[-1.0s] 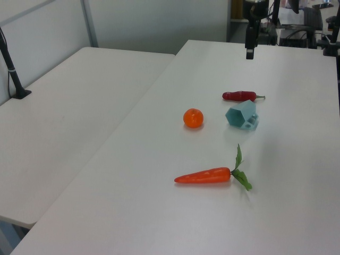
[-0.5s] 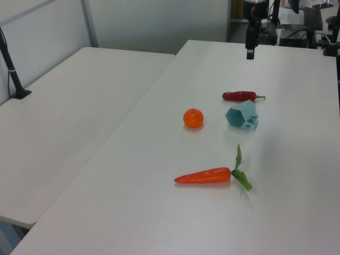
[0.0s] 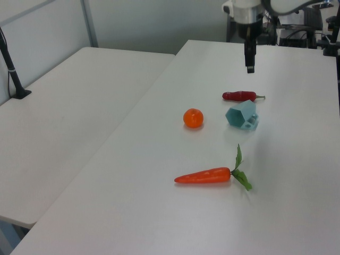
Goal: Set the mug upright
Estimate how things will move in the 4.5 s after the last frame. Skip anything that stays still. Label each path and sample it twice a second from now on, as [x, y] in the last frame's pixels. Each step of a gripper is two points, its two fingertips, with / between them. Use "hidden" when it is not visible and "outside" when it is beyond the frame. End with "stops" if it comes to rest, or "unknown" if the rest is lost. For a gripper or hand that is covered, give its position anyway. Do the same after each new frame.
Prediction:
teal faceted mug: [242, 115] [242, 115] [242, 115] [245, 116] [247, 113] [243, 105] [231, 111] [228, 118] [227, 121] [227, 122]
gripper: [255, 56]/[254, 73] [248, 78]/[248, 98] [246, 96]/[242, 119] [250, 98]/[247, 115] [253, 102]/[252, 105] [253, 96]/[252, 97] [230, 108]/[229, 110] [226, 114]/[226, 115] [225, 106]/[227, 115] [235, 72]/[235, 87]

